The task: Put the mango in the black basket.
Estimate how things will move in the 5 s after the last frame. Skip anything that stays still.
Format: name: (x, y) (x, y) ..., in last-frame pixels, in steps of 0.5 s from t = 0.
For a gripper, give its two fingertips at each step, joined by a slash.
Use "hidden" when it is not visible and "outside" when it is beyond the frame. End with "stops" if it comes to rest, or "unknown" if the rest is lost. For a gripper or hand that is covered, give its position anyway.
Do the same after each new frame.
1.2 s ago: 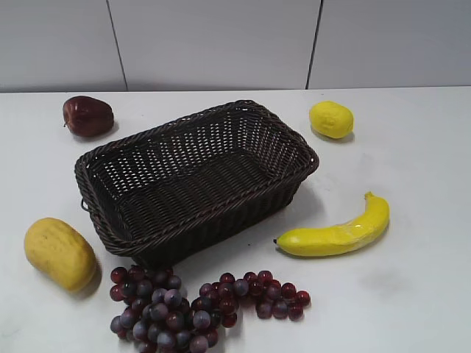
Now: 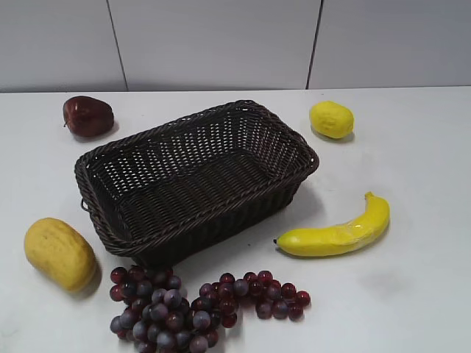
yellow-orange mango: (60, 254) (60, 254) (60, 254) (58, 253) (49, 251) (52, 241) (102, 205) (152, 169) (186, 152) (196, 164) (203, 173)
robot's left gripper: outside outside outside/(49, 237) (28, 281)/(74, 246) (35, 276)/(74, 246) (15, 246)/(58, 223) (4, 117)/(46, 125) (139, 120)/(164, 146) (188, 156)/(207, 182) (195, 156)/(221, 184) (102, 76)/(138, 98)

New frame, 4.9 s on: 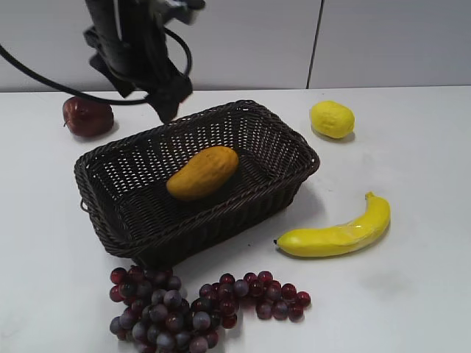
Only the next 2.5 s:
robot's left gripper: (125, 90)/(159, 116) outside/(30, 20) outside outside stops

